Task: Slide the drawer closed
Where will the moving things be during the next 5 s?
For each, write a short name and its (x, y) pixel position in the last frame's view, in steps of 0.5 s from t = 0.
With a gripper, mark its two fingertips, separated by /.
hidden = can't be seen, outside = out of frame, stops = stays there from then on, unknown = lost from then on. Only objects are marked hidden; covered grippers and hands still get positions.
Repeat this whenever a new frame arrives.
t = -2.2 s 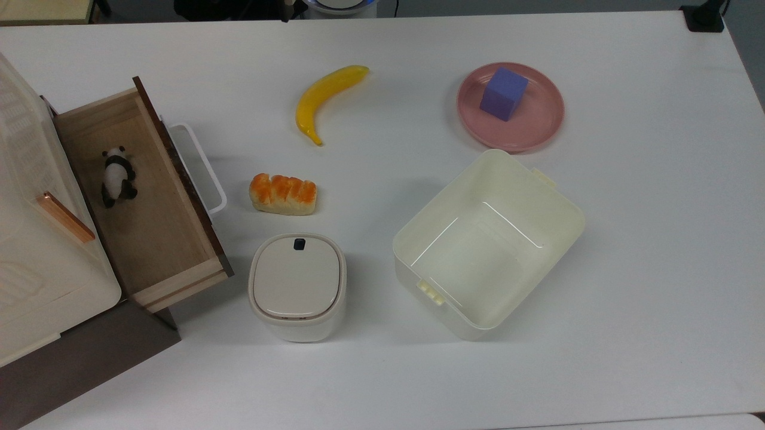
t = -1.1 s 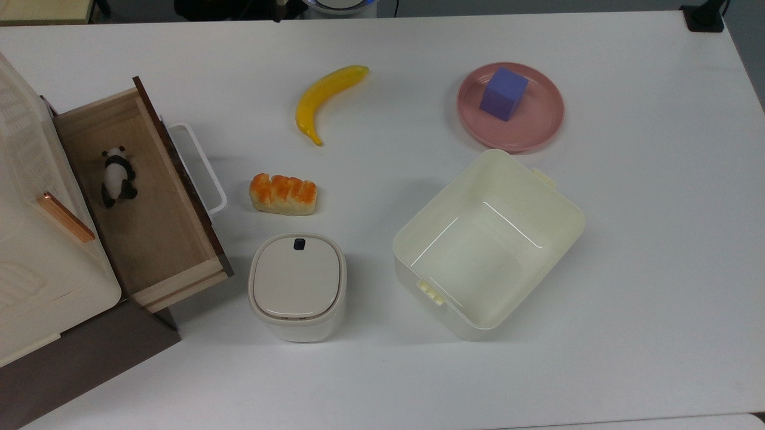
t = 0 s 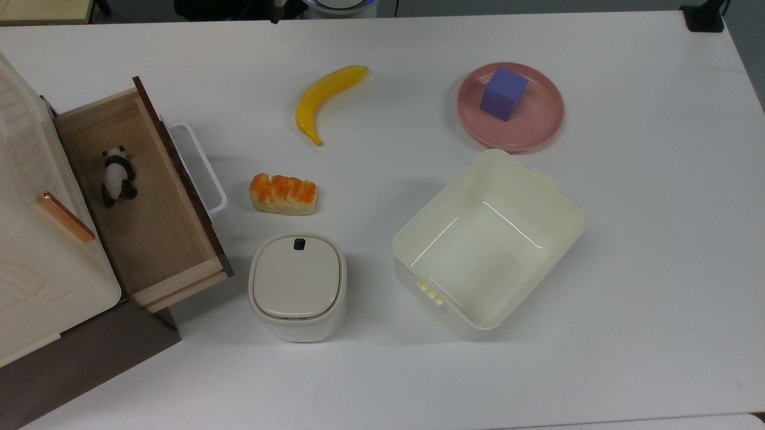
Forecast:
wooden drawer with white handle: (139, 196) (139, 196) (139, 196) (139, 196) (139, 196) (139, 196) (139, 196) (135, 197) (124, 200) (112, 205) (103, 210)
toy panda: (117, 176) (117, 176) (117, 176) (117, 176) (117, 176) (117, 176) (117, 176) (113, 177) (101, 180) (90, 186) (80, 191)
gripper: outside/(274, 16) outside/(275, 17) (222, 12)/(271, 26) (251, 15)/(252, 15) (241, 52)/(242, 52) (233, 92)/(234, 92) (220, 123)/(221, 123) (197, 128)/(197, 129) (188, 130)/(189, 131) (172, 135)/(173, 135) (146, 131)/(147, 131)

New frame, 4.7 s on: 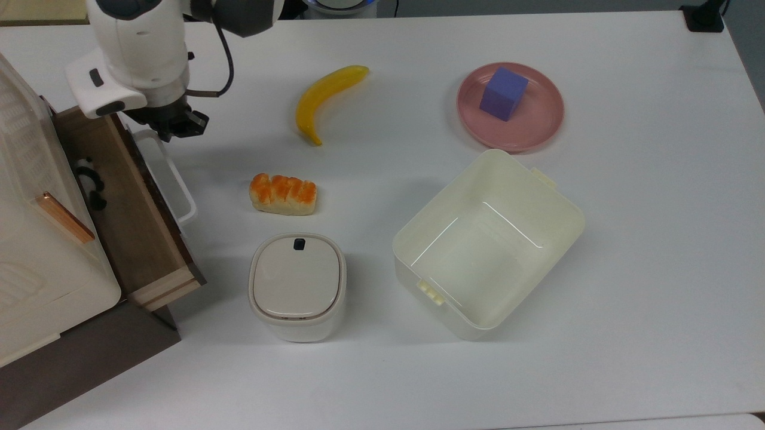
wooden drawer with white handle: (109, 207) (100, 211) (89, 217) (76, 225) (64, 231) (59, 234) (60, 237) stops
gripper: (167, 134)/(167, 134) (134, 131)/(135, 131) (129, 134)/(129, 134) (109, 142)/(109, 143) (101, 148)/(102, 148) (92, 152)/(92, 152) (92, 152)/(92, 152) (118, 150)/(119, 151) (159, 161)/(159, 162) (158, 173)/(159, 174) (123, 177)/(124, 177)

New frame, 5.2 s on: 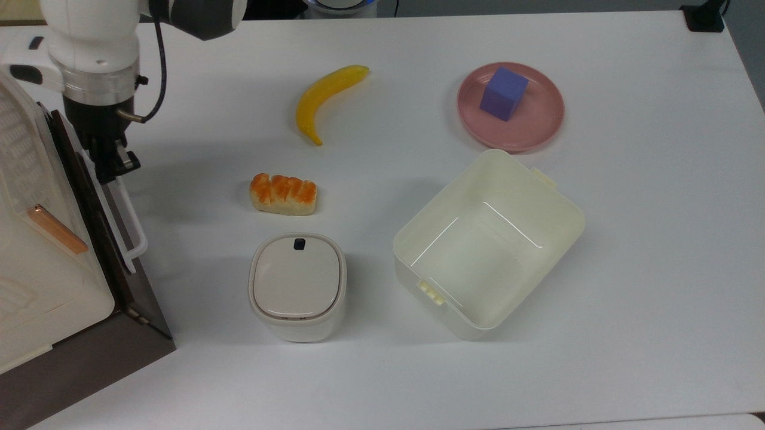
gripper: (108, 178)/(109, 179) (92, 174)/(93, 174) (83, 169)/(83, 170) (92, 170)/(93, 171) (163, 147)/(164, 147) (185, 135)/(185, 135) (161, 155)/(162, 155) (155, 154)/(156, 155) (156, 145)/(157, 146) (204, 82)/(204, 83) outside

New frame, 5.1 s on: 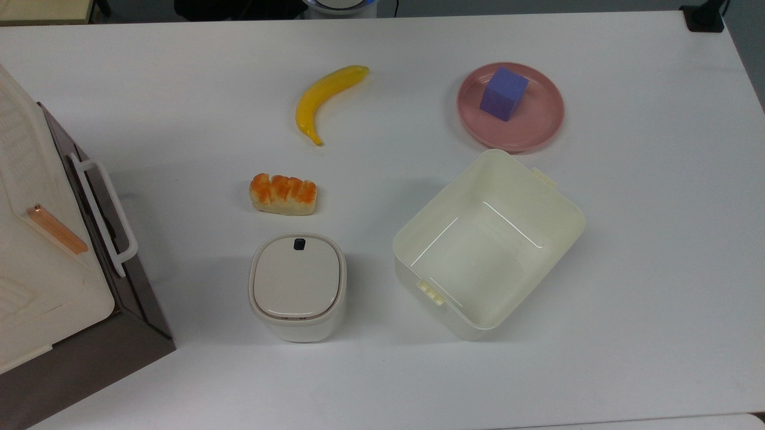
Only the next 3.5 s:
gripper: outside outside outside outside/(238, 10) (199, 1)/(265, 18) (204, 4)/(271, 19) stops

